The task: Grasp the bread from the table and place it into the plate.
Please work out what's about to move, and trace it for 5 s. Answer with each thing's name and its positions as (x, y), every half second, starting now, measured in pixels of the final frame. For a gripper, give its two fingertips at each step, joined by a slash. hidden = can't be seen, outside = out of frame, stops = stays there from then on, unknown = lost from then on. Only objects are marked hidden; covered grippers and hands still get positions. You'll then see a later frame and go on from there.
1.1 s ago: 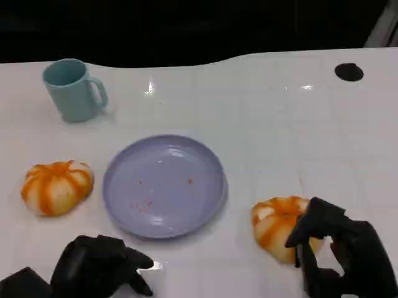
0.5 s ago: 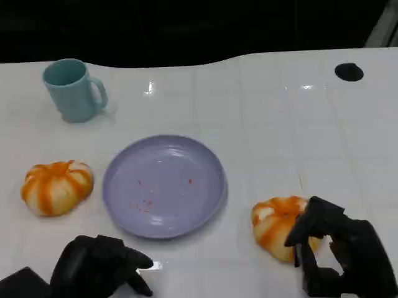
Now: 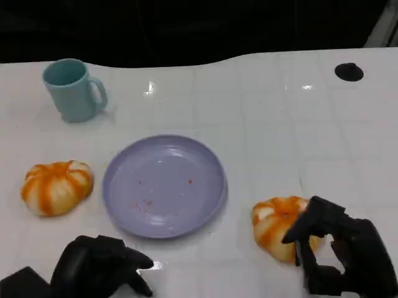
orange-striped bread roll: (288, 229) (288, 229) (288, 229) (288, 229) (288, 229) (283, 225) (274, 211) (261, 191) (226, 182) (190, 173) (168, 178)
left gripper: (151, 294)/(153, 264) (151, 294)/(153, 264) (154, 296)/(156, 264) (154, 295)/(157, 264) (154, 294)/(157, 264) (156, 293)/(159, 263) stops
right gripper: (301, 240)/(282, 241) (281, 237)/(260, 214) (296, 263)/(260, 194) (300, 269)/(259, 199) (302, 262)/(263, 200) (289, 250)/(262, 209) (276, 237)/(257, 203) (263, 222)/(251, 189) (229, 211)/(214, 177) (194, 201)/(176, 165) (177, 196)/(155, 153)

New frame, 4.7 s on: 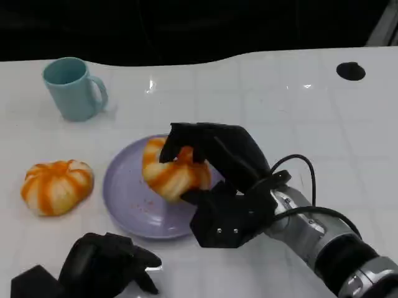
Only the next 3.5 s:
orange-striped bread roll: (176, 169) (163, 184) (157, 190) stops
right gripper: (180, 196)/(161, 161) (175, 197)/(151, 148) (189, 206)/(167, 150) (220, 219)/(201, 171) (265, 234)/(247, 228) (298, 251)/(281, 254) (301, 253)/(284, 256) (300, 255)/(282, 257)

